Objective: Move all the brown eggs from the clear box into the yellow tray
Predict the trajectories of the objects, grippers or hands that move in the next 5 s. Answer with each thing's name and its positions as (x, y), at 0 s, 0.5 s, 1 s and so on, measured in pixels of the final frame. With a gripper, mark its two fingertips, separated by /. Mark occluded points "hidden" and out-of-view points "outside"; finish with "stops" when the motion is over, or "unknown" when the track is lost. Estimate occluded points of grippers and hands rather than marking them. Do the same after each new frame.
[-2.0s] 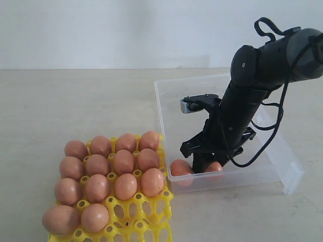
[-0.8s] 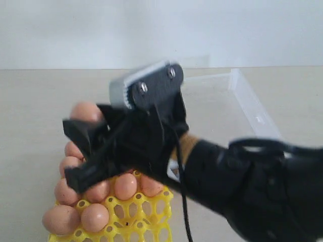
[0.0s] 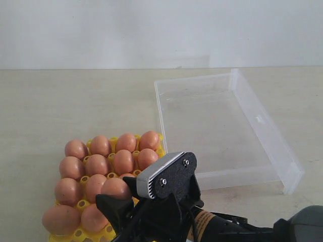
brown egg: (116, 192) (122, 204) (123, 206) (123, 211) stops
brown egg: hidden (182, 172) (182, 172) (182, 172) (182, 172) (182, 172) (182, 172) (187, 175) (188, 175) (187, 151) hidden
robot's right gripper: (98, 200)/(121, 184) (106, 212)/(127, 196) (107, 214)/(129, 198) (105, 216)/(131, 196) (111, 154)/(138, 137) (184, 96)/(203, 96) (189, 155)/(206, 154) (174, 170)/(190, 167) (174, 175)/(190, 171) (172, 125)/(188, 122) outside

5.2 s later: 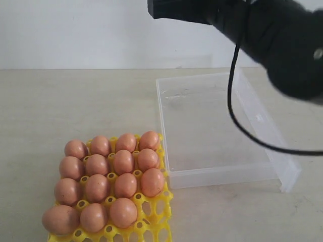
brown egg: hidden hidden (140, 166) (154, 189) (151, 196) (152, 206) (153, 210) stops
robot's right gripper: outside (83, 81)/(107, 76) (116, 183)/(138, 161) (139, 205)/(159, 190) (134, 202)/(154, 187) (135, 207)/(154, 192) (132, 157)/(160, 143) outside outside outside outside

